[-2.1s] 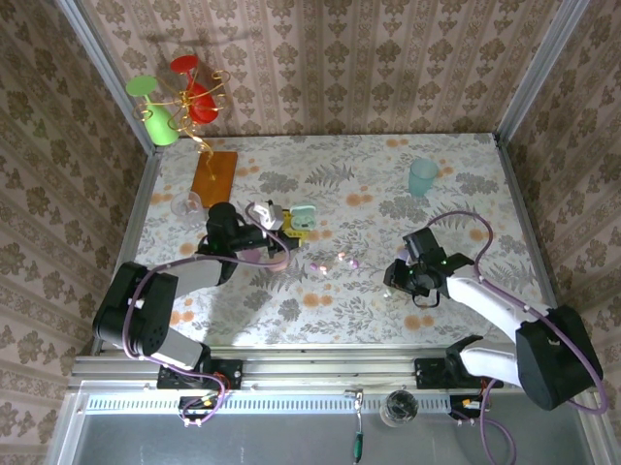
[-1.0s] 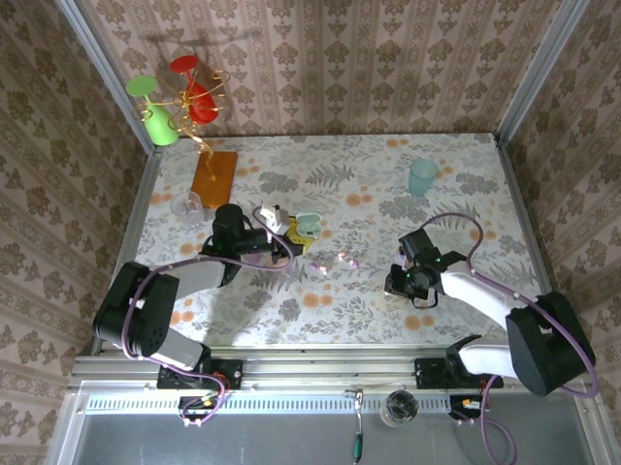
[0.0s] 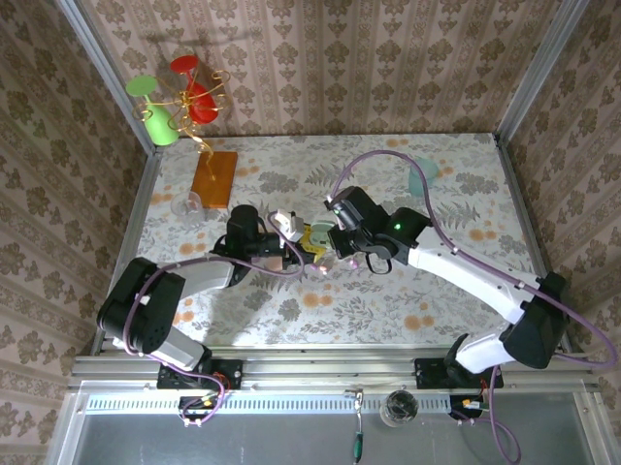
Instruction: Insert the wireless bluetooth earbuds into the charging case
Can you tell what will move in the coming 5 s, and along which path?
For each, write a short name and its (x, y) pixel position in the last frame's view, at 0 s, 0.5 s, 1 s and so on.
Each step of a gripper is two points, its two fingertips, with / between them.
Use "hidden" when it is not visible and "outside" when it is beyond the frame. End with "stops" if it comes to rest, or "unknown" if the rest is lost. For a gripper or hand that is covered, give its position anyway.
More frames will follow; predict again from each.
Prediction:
mint green charging case: (322, 233) (322, 233) (322, 233) (322, 232) (319, 231) (304, 222) (287, 215) stops
mint green earbud: hidden hidden hidden hidden hidden (310, 228) (293, 220) stops
robot's left gripper: (324, 237)/(325, 249) (324, 237)/(325, 249) (324, 238)/(325, 249) (324, 237)/(326, 248) (325, 236)/(326, 247) (301, 224)/(304, 235) (287, 217)/(292, 228) stops
robot's right gripper: (335, 237)/(340, 235) (331, 235)/(335, 232) (330, 236)/(335, 233) (327, 237)/(336, 232) (325, 236)/(336, 231) (344, 221)/(364, 220) (321, 226)/(336, 227) (299, 227)/(310, 228) (300, 228)/(305, 228) (312, 236)/(316, 236) (354, 268)/(359, 268)

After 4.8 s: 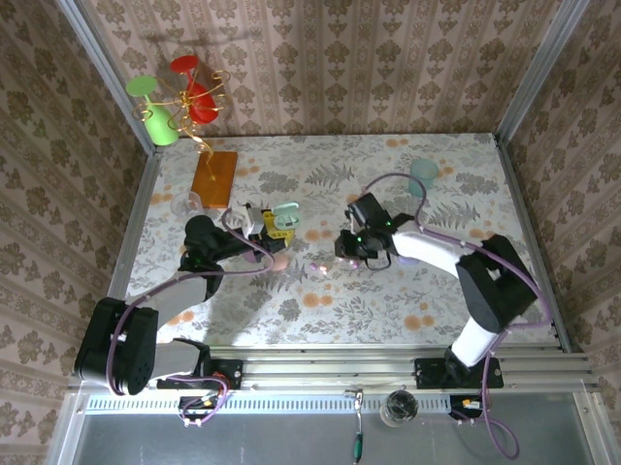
mint green charging case: (286, 216) (288, 217) (290, 217) (292, 218) (294, 218) (297, 219) (300, 220) (281, 205) (276, 201) (278, 203) (280, 204)
mint green earbud: (292, 221) (295, 222) (297, 222) (298, 222) (300, 223) (302, 224) (306, 226) (288, 210) (282, 206) (284, 208) (287, 209)
mint green earbud: hidden hidden hidden (363, 294) (361, 297) (358, 303) (354, 312) (354, 312) hidden hidden hidden
robot's left gripper: (289, 218)/(293, 230) (292, 219)/(296, 230) (294, 220)/(298, 232) (296, 220)/(300, 232) (299, 221)/(302, 232) (300, 222)/(303, 233) (302, 223)/(306, 234) (286, 209)/(291, 220) (280, 205)/(285, 215) stops
robot's right gripper: (337, 251)/(342, 252) (365, 284)/(371, 285) (354, 289)/(367, 292) (349, 287)/(363, 289) (354, 280)/(370, 282) (348, 293)/(364, 295) (350, 298)/(366, 298) (346, 301)/(362, 295) (352, 312)/(361, 305) stops

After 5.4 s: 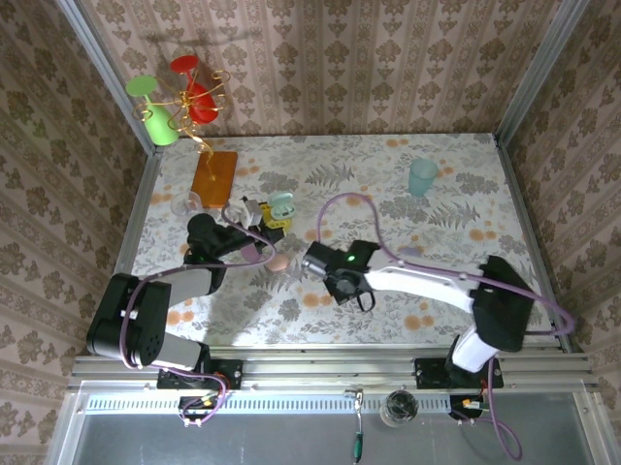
mint green charging case: (281, 205) (305, 219) (320, 224) (321, 224) (320, 224) (316, 219) (312, 224) (310, 226) (310, 218) (326, 216) (342, 215)
mint green earbud: (288, 210) (308, 222) hidden hidden hidden (320, 223) (318, 228) hidden hidden hidden hidden
robot's left gripper: (285, 209)/(290, 219) (308, 220)/(312, 231) (323, 224)/(326, 237) (324, 224)/(327, 237) (323, 223)/(326, 235) (320, 221)/(324, 233) (314, 226)/(318, 239) (310, 223)/(314, 235) (313, 215)/(317, 227) (314, 210)/(318, 223) (304, 206)/(315, 233)
robot's right gripper: (347, 287)/(351, 285) (336, 243)/(340, 243) (317, 227)/(321, 227) (315, 224)/(318, 224) (313, 224)/(319, 224) (316, 222)/(327, 222) (314, 202)/(323, 202) (317, 217)/(326, 217) (315, 208)/(323, 216) (311, 207)/(314, 213) (333, 203)/(335, 207)

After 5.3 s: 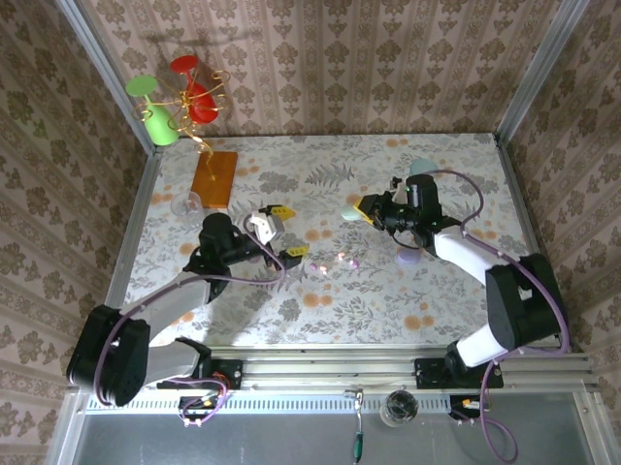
mint green charging case: (352, 214) (358, 228) (359, 225) (359, 225) hidden hidden hidden hidden (359, 225) hidden hidden
pink charging case: (277, 263) hidden (277, 263) hidden hidden hidden hidden hidden hidden hidden (323, 205)
robot's left gripper: (295, 215)/(308, 245) (285, 233)/(297, 261) (273, 250)/(283, 275) (275, 255)/(283, 277) (279, 258)/(283, 268) (290, 247)/(294, 258) (315, 243)/(318, 256) (325, 239)/(327, 252) (326, 242)/(328, 255) (326, 239)/(329, 258) (310, 218)/(322, 244)
robot's right gripper: (356, 206)/(359, 210) (361, 218)/(364, 223) (366, 208)/(380, 220) (373, 208)/(388, 220) (376, 208)/(391, 220) (354, 221)/(367, 230) (329, 241)/(341, 248) (321, 247)/(331, 252) (321, 246)/(329, 251) (324, 245)/(329, 248) (329, 216)/(331, 220)

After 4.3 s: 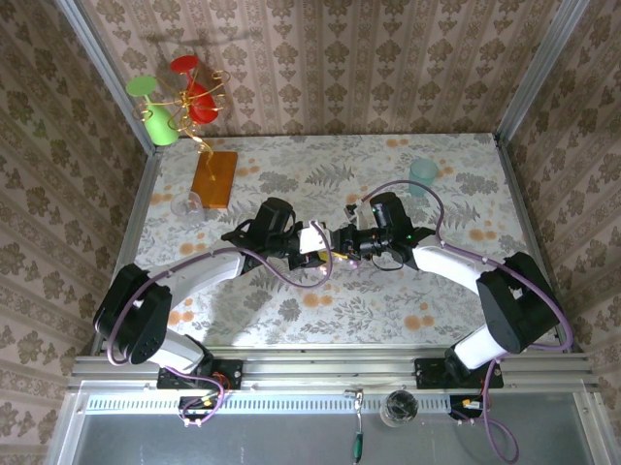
pink charging case: hidden hidden (322, 206) (314, 206) (313, 208) (313, 209) (312, 209) (312, 212) (312, 215) stops
robot's left gripper: (326, 243)/(328, 255) (316, 229)/(325, 256) (305, 202)/(317, 229) (314, 199)/(319, 220) (317, 204)/(320, 221) (319, 207)/(322, 221) (319, 208)/(321, 221) (318, 210)/(320, 222) (318, 216)/(319, 229) (316, 217)/(318, 229) (315, 221)/(316, 233)
robot's right gripper: (323, 246)/(328, 249) (330, 227)/(333, 231) (326, 202)/(325, 207) (322, 205)/(320, 211) (320, 208)/(319, 214) (320, 208)/(319, 214) (320, 209)/(318, 214) (333, 203)/(335, 219) (322, 225)/(341, 217) (322, 227)/(345, 216) (322, 212)/(346, 204)

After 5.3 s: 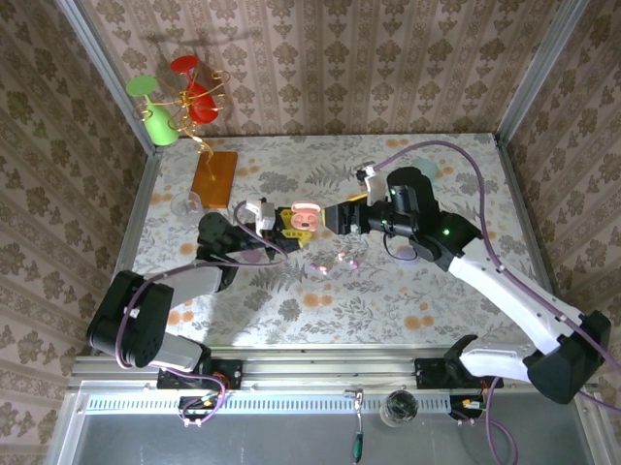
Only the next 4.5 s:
pink charging case: (306, 217) (298, 215) (291, 213) (291, 213) (291, 214) (292, 214) (292, 209) (304, 213) (313, 218) (318, 221)
robot's left gripper: (309, 219)/(311, 231) (296, 212)/(299, 224) (295, 215)/(298, 227) (295, 215)/(298, 227) (296, 216)/(298, 228) (296, 216)/(299, 228) (296, 211)/(300, 223) (300, 211)/(306, 221) (314, 218)/(319, 229) (319, 223)/(325, 233)
robot's right gripper: (325, 211)/(348, 203) (344, 228)/(363, 232) (316, 253)/(330, 253) (313, 262)/(326, 262) (316, 265)/(325, 264) (320, 268)/(325, 268) (328, 263)/(333, 263) (348, 245)/(354, 246) (341, 234)/(346, 236) (328, 217)/(333, 218)

